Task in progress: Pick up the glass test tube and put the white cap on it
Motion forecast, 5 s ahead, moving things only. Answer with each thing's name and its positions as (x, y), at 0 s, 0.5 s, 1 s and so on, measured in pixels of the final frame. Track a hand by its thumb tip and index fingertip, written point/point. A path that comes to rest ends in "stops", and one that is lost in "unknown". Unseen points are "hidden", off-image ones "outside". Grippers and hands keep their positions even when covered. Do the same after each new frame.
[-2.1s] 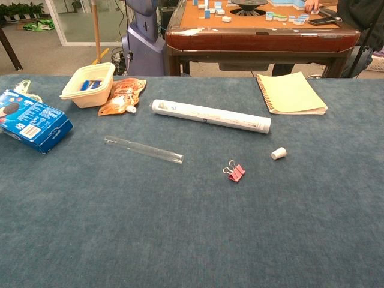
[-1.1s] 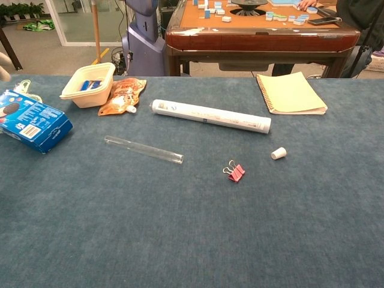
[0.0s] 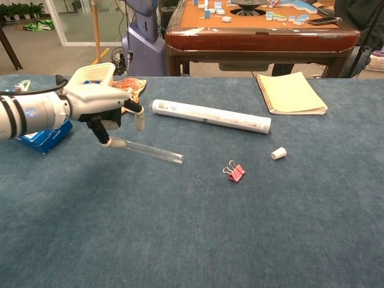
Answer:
glass test tube: (145, 149) (145, 149) (144, 150) (141, 152) (140, 137) (124, 124) (117, 121) (115, 125) (119, 129) (119, 131) (117, 132)
white cap: (278, 154) (278, 154) (278, 154) (278, 154) (278, 154) (278, 154) (278, 154) (278, 154) (278, 154) (273, 154) (267, 154)
left robot hand: (125, 144)/(140, 130) (143, 152)/(154, 141) (148, 155)/(154, 147) (145, 158)/(149, 149) (145, 142)/(146, 134) (130, 128)/(131, 119) (122, 126)/(124, 116) (120, 129)/(122, 120) (122, 134)/(125, 125) (123, 137)/(125, 128) (120, 138)/(123, 129)
right robot hand: outside outside outside outside outside outside (367, 115)/(329, 126) (323, 135)/(296, 144) (311, 143)/(287, 153) (305, 141)/(281, 151) (300, 134)/(276, 138)

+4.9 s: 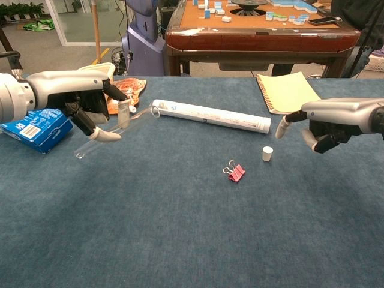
glass test tube: (117, 132) (116, 133) (113, 134) (110, 134) (110, 134) (109, 133) (115, 129) (141, 125) (160, 115) (168, 112) (172, 111)
white cap: (267, 154) (268, 154) (268, 154) (268, 154) (268, 154) (267, 146) (262, 116) (250, 55) (232, 53) (216, 60) (210, 65)
left robot hand: (121, 137)/(123, 128) (120, 139)/(122, 129) (116, 140)/(119, 131) (114, 139)/(116, 130) (114, 139)/(116, 130) (113, 138)/(115, 129) (119, 133)/(120, 124) (144, 129)/(144, 120) (163, 119)/(162, 112) (170, 117)/(169, 109) (174, 117)/(173, 109)
right robot hand: (304, 130)/(278, 138) (285, 151)/(270, 136) (275, 159)/(263, 145) (271, 158)/(262, 148) (269, 156)/(263, 148) (268, 149)/(263, 142) (264, 118)/(259, 111) (255, 57)/(247, 49) (237, 54)/(229, 46) (221, 61)/(214, 53) (215, 66)/(208, 58)

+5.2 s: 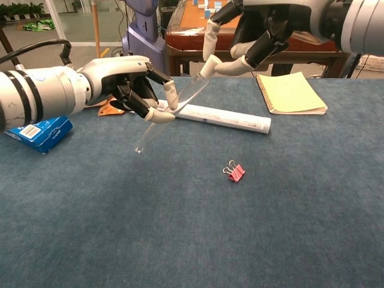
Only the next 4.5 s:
glass test tube: (172, 112) (173, 114) (175, 115) (172, 116) (165, 112) (147, 113) (142, 134) (149, 145) (149, 148) (149, 152)
white cap: (210, 67) (210, 70) (209, 74) (207, 79) (204, 79) (188, 90) (185, 128) (193, 146) (192, 151) (190, 155)
left robot hand: (175, 117)/(173, 109) (176, 118)/(175, 110) (177, 118)/(177, 111) (176, 118)/(175, 110) (169, 115)/(169, 107) (151, 117)/(151, 109) (147, 139)/(148, 131) (156, 150)/(157, 142) (157, 154)/(157, 146) (152, 154)/(154, 143)
right robot hand: (215, 68)/(208, 60) (215, 72)/(207, 64) (212, 76)/(205, 68) (210, 82)/(203, 73) (214, 82)/(203, 63) (245, 79)/(216, 20) (303, 58)/(279, 0) (319, 67)/(291, 2) (317, 74)/(289, 13) (317, 76)/(289, 14)

